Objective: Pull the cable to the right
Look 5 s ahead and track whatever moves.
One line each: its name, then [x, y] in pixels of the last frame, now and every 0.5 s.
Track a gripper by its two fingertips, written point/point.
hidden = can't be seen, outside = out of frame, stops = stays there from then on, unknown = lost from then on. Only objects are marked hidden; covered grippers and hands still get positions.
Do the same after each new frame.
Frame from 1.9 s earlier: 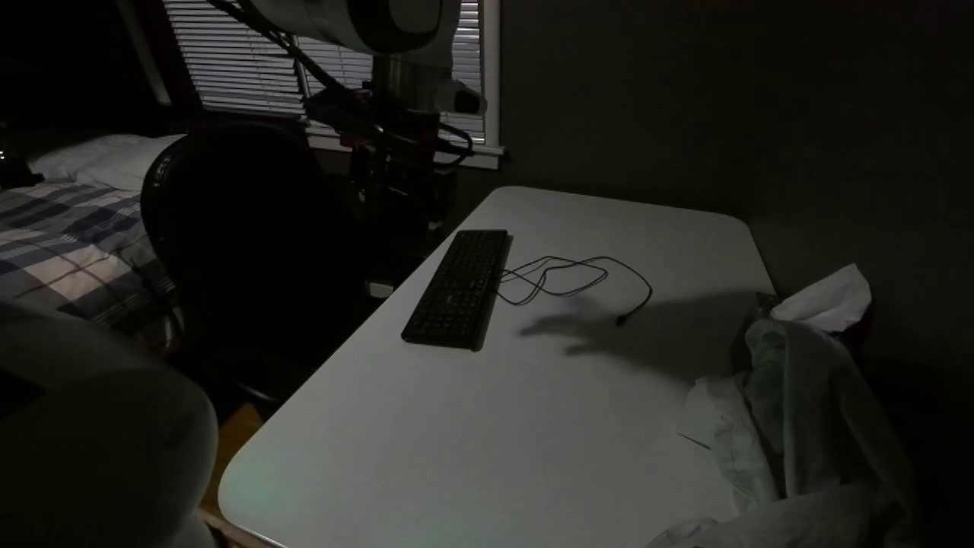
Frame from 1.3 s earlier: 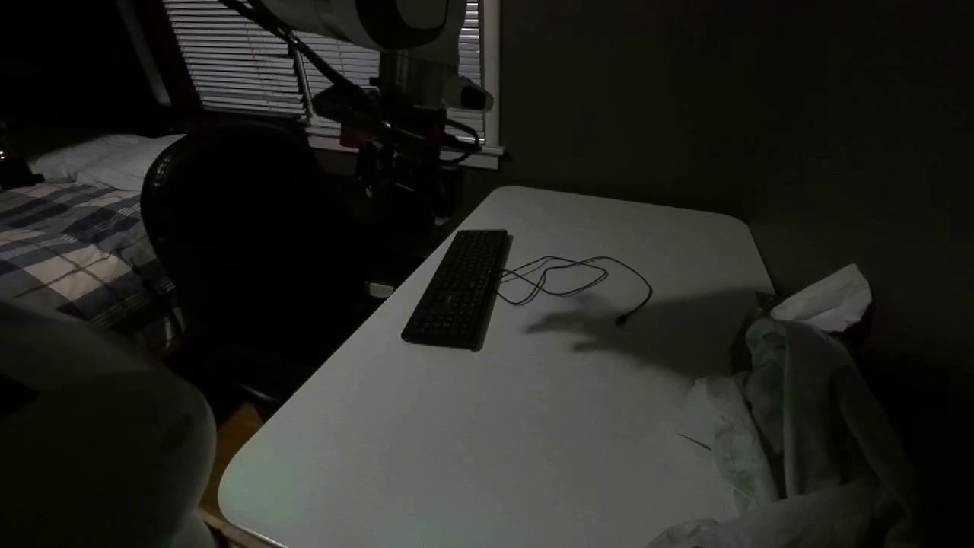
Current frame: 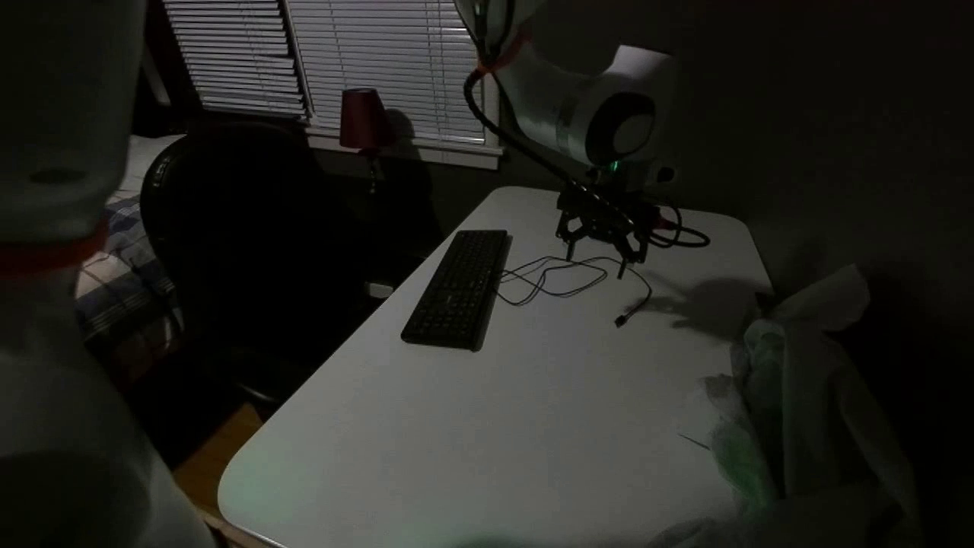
gripper: [618, 276]/[571, 262] [640, 287]/[596, 270] [640, 285]/[596, 269] [637, 304]/[596, 289] [650, 318]/[611, 303] [641, 324]/[618, 314] [629, 324]/[621, 320] [617, 325]/[614, 323] [612, 317]/[608, 315] [626, 318]/[621, 317] [629, 326]/[623, 325]

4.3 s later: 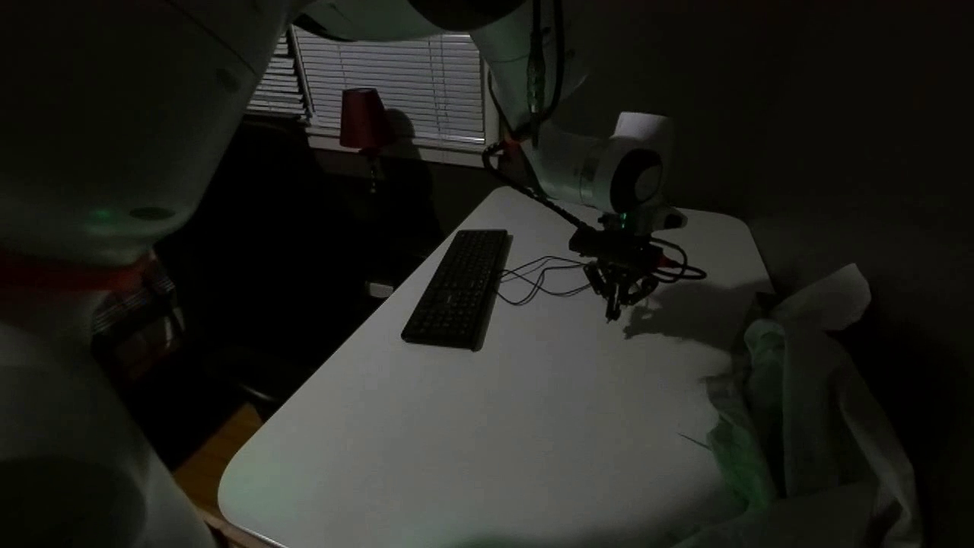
black keyboard cable: [566, 277] [568, 278] [567, 287] [566, 304] [565, 316] [569, 325] [567, 342] [566, 356] [570, 362] [574, 369] [568, 371]
gripper: [615, 319]/[611, 318] [632, 318]/[627, 317] [609, 348]/[604, 348] [581, 435]/[575, 433] [579, 469]/[573, 466] [613, 506]/[606, 503] outside outside outside outside outside

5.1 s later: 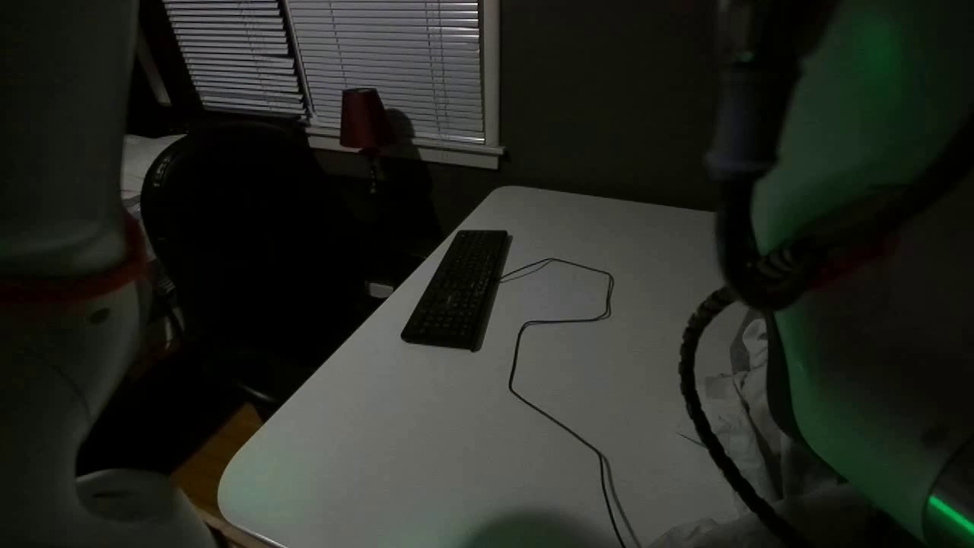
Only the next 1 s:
gripper: outside outside [670, 541]/[592, 472]

